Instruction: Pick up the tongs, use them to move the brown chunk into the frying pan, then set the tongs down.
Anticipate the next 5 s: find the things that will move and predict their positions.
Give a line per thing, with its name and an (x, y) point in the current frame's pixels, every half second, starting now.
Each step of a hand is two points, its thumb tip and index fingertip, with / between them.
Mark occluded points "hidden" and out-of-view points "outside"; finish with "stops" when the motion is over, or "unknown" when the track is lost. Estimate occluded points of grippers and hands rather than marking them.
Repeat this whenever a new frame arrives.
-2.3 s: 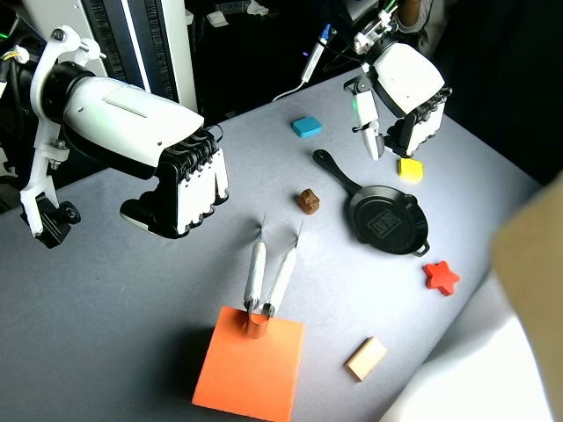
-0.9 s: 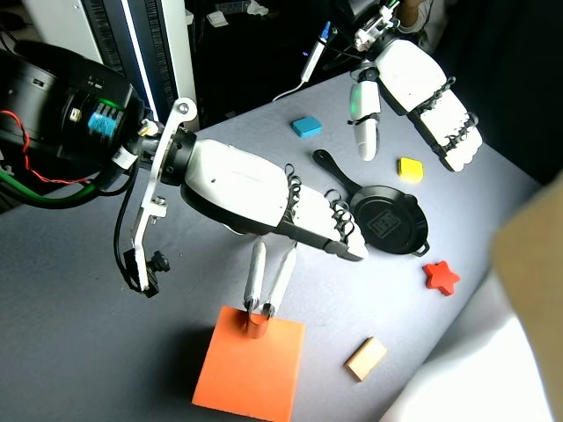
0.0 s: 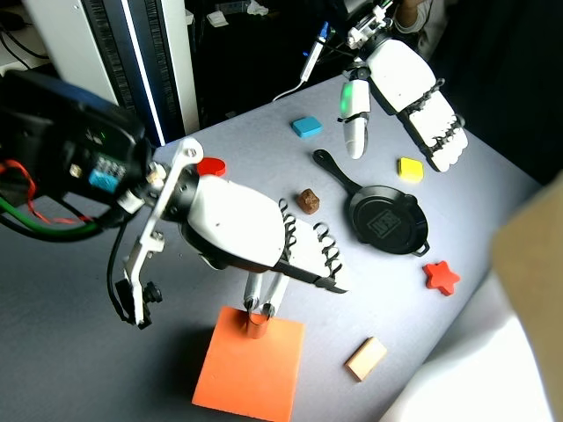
metal tongs: (271, 274) (271, 274) (271, 274) (271, 274) (271, 274) (271, 274) (271, 274) (271, 274) (267, 273) (262, 272) (271, 246)
left robot hand: (225, 263) (227, 270) (236, 265) (239, 256) (238, 268) (235, 275) (230, 280) (234, 285) (244, 287) (245, 287) (252, 271)

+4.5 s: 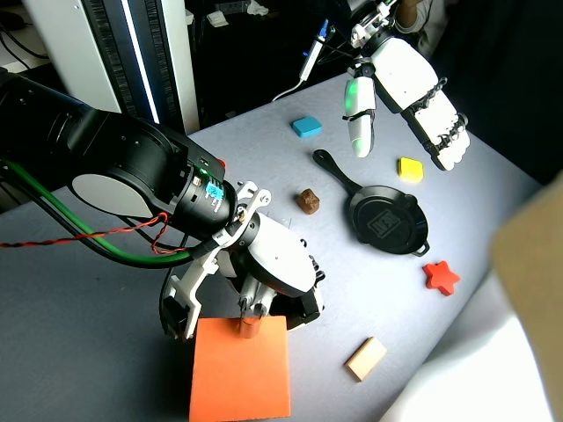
metal tongs: (262, 272) (271, 246) (273, 220) (265, 193) (269, 185) (270, 196) (266, 195) (267, 190) (274, 192) (278, 194) (276, 199)
left robot hand: (245, 287) (252, 271) (254, 248) (251, 215) (250, 203) (254, 204) (253, 198) (253, 193) (261, 195) (265, 196) (263, 200)
right robot hand: (362, 156)/(446, 169) (362, 156)/(446, 169) (362, 156)/(446, 169) (362, 156)/(445, 169) (361, 156)/(444, 169) (370, 154)/(458, 166) (378, 152)/(469, 163) stops

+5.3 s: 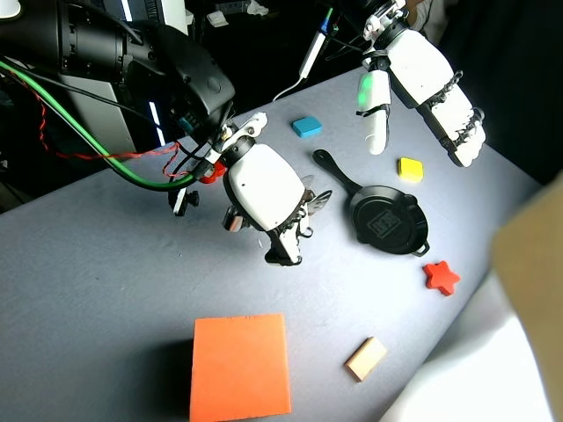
metal tongs: (275, 203) (274, 204) (273, 204) (272, 205) (271, 206) (271, 206) (272, 201) (274, 197) (290, 198) (335, 201) (364, 205)
brown chunk: (306, 201) (305, 200) (304, 200) (300, 199) hidden hidden (303, 196) (306, 195) (325, 196) (344, 197) hidden
left robot hand: (261, 205) (261, 205) (260, 205) (260, 205) (260, 205) (260, 204) (261, 200) (261, 197) (278, 197) (325, 199) (355, 201)
right robot hand: (376, 153)/(464, 165) (378, 152)/(465, 164) (381, 151)/(466, 162) (384, 150)/(469, 159) (385, 149)/(469, 158) (386, 148)/(468, 157) (391, 147)/(475, 154) (397, 146)/(483, 152) (405, 144)/(490, 149) (417, 139)/(499, 141) (425, 136)/(504, 136)

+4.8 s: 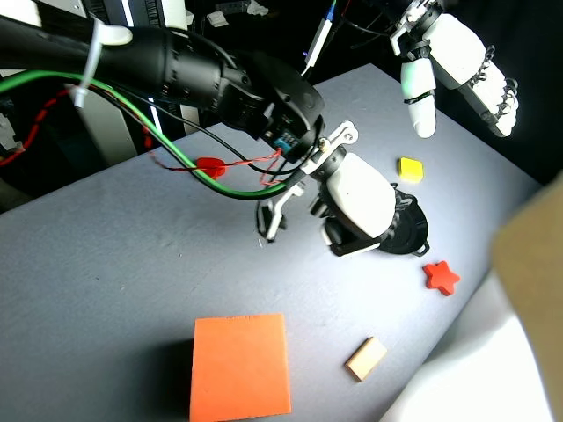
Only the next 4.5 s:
metal tongs: (362, 204) (365, 205) (368, 206) (370, 207) (311, 227) (276, 237) (273, 240) (267, 234) (261, 229) (256, 224)
left robot hand: (354, 200) (355, 202) (357, 203) (359, 204) (290, 222) (255, 231) (247, 234) (240, 231) (233, 228) (227, 226)
right robot hand: (425, 135)/(504, 135) (425, 136)/(503, 136) (425, 136)/(503, 136) (425, 136)/(502, 136) (420, 138)/(498, 139) (368, 149)/(452, 165) (315, 147)/(397, 169) (313, 146)/(391, 168) (311, 144)/(386, 167) (309, 143)/(382, 166)

